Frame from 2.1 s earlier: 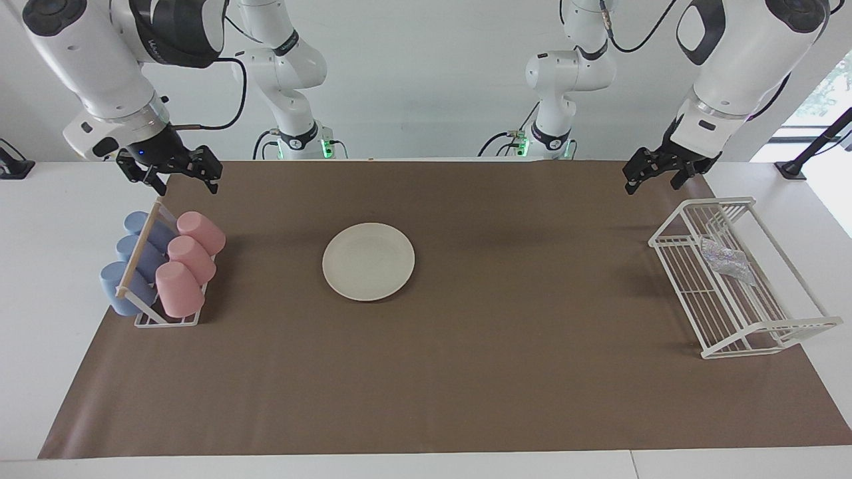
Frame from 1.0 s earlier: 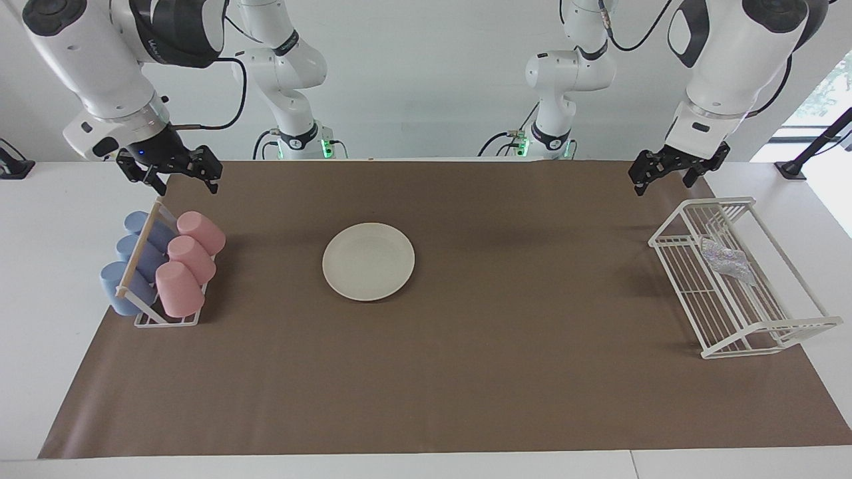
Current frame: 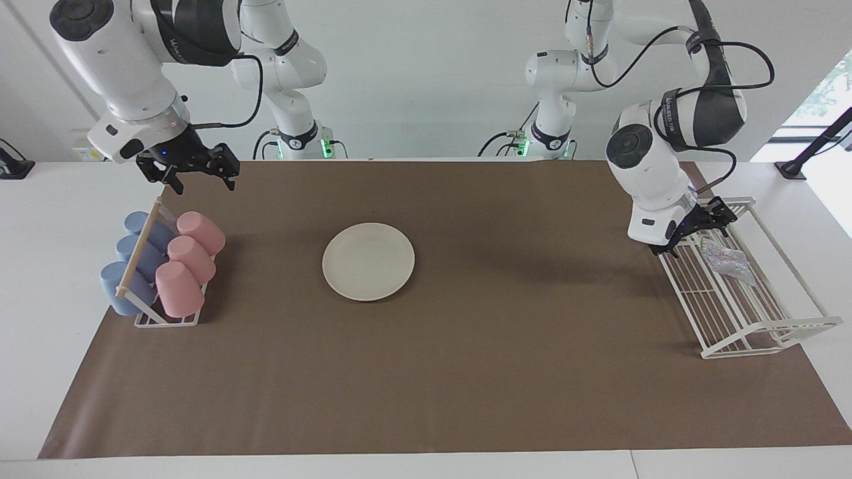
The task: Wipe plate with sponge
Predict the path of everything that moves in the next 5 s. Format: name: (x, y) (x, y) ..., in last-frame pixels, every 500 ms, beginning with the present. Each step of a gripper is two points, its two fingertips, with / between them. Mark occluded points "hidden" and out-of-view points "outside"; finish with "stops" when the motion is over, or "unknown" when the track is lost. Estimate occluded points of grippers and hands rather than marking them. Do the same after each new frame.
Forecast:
silver mesh sponge: (727, 261) (727, 261) (727, 261) (728, 262) (733, 265) (718, 260) (599, 237) (508, 213) (462, 202) (436, 194) (434, 193)
robot's left gripper: (679, 253)/(724, 233) (684, 265)/(726, 243) (688, 264)/(728, 243) (703, 260)/(720, 251) (712, 257)/(714, 256) (700, 247)/(701, 246) (599, 227)/(600, 226) (512, 201)/(513, 201) (470, 190)/(471, 190) (448, 184)/(449, 185) (445, 183)/(445, 184)
robot's right gripper: (183, 191)/(230, 187) (194, 192)/(241, 186) (205, 190)/(252, 187) (217, 188)/(260, 188) (227, 186)/(269, 188) (240, 183)/(281, 188) (275, 178)/(309, 189) (314, 183)/(344, 201) (360, 196)/(385, 217) (397, 190)/(417, 218) (414, 196)/(428, 227)

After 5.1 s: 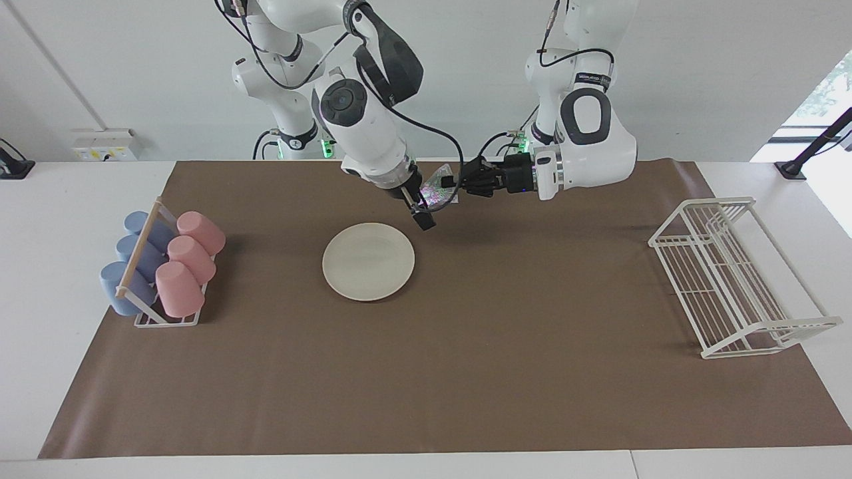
silver mesh sponge: (434, 193) (432, 193) (431, 193) (430, 192) (429, 190) (405, 204) (389, 228) (381, 258) (379, 260) (360, 265) (387, 257)
robot's left gripper: (443, 183)/(444, 184) (443, 183)/(443, 184) (443, 183)/(443, 184) (443, 183)/(443, 184) (439, 181)/(440, 182) (440, 169)/(448, 188) (455, 181)/(467, 201) (475, 195)/(492, 211) (482, 199)/(502, 215) (483, 200)/(503, 215) (489, 203)/(509, 217)
robot's right gripper: (417, 193)/(432, 225) (424, 187)/(440, 218) (418, 176)/(434, 206) (418, 181)/(430, 205) (422, 195)/(424, 200) (401, 208)/(402, 211) (381, 224)/(383, 227) (375, 261)/(376, 264) (373, 265)/(374, 267) (355, 271)/(357, 273) (386, 259)/(388, 262)

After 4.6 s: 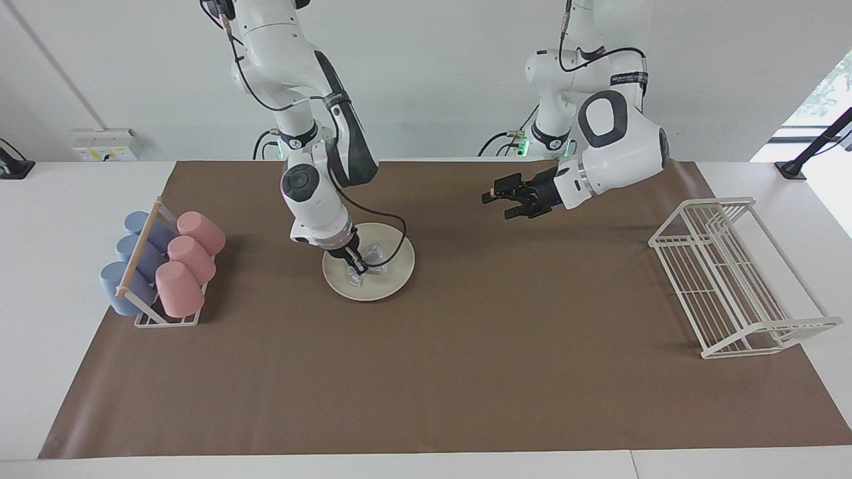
silver mesh sponge: (365, 263) (388, 256) (349, 267) (365, 263) (382, 258) (398, 245) (418, 211) (427, 185) stops
robot's left gripper: (484, 200)/(505, 215) (489, 203)/(510, 217) (489, 203)/(510, 217) (489, 203)/(510, 217) (490, 203)/(510, 217) (490, 203)/(510, 217) (497, 205)/(516, 218) (495, 188)/(504, 205) (469, 173)/(476, 192) (447, 172)/(457, 190) (444, 180)/(446, 183)
robot's right gripper: (360, 269)/(362, 272) (384, 261)/(385, 263) (345, 274)/(347, 277) (355, 270)/(357, 272) (377, 262)/(379, 265) (393, 255)/(395, 257) (408, 217)/(410, 220) (420, 185)/(422, 188) stops

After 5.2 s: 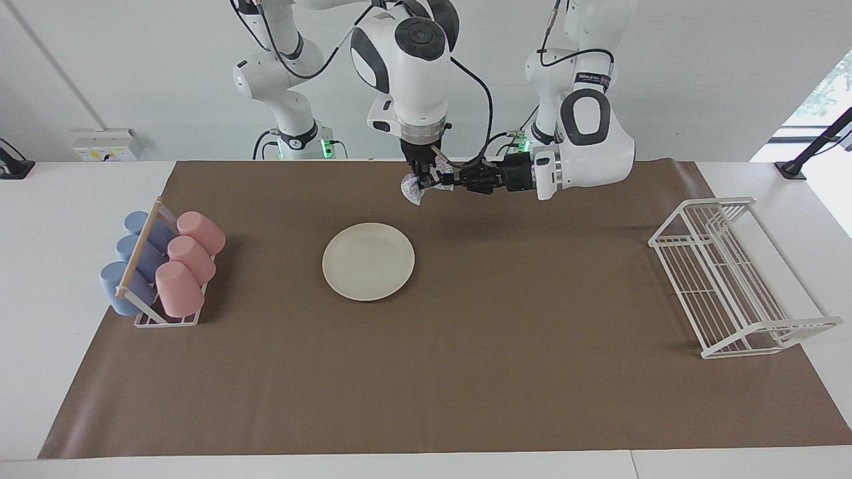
silver mesh sponge: (427, 182) (428, 184) (433, 186) (454, 198) (484, 218) (541, 230) (608, 230) (684, 223) (732, 227) (751, 240) (741, 248)
robot's left gripper: (444, 180)/(445, 181) (445, 181)/(445, 181) (452, 185)/(452, 185) (470, 195)/(470, 196) (498, 217)/(499, 217) (543, 235)/(544, 235) (608, 228)/(610, 227) (680, 209)/(682, 209) (720, 216)/(722, 215) (739, 233)/(741, 232) (726, 242)/(728, 241)
robot's right gripper: (420, 184)/(423, 187) (418, 181)/(425, 192) (404, 171)/(426, 200) (339, 169)/(374, 189) (261, 183)/(304, 189) (216, 176)/(262, 175) (212, 161)/(259, 160) (197, 160)/(245, 157) (190, 185)/(237, 184) stops

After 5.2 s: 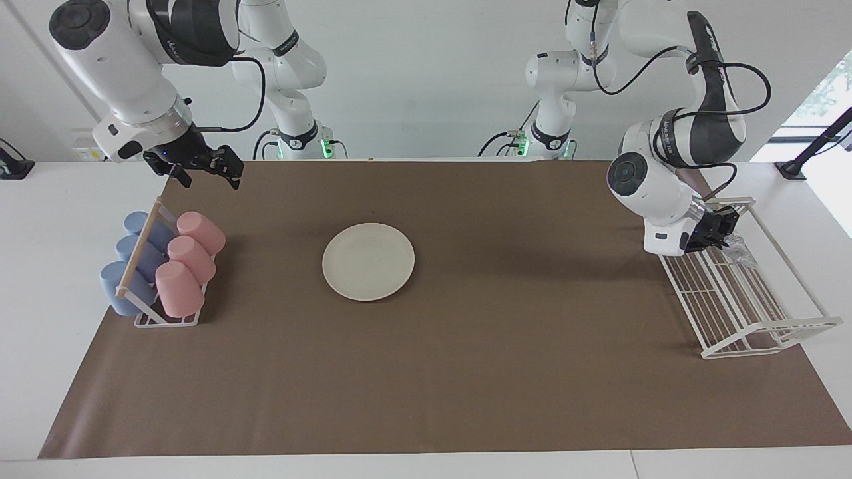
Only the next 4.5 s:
robot's left gripper: (723, 245)/(725, 244) (714, 249)/(716, 248) (710, 252)/(714, 249) (699, 258)/(722, 243) (681, 262)/(719, 238) (657, 258)/(693, 233) (650, 209)/(687, 192) (634, 163)/(676, 156) (624, 167)/(664, 162) (622, 175)/(663, 169)

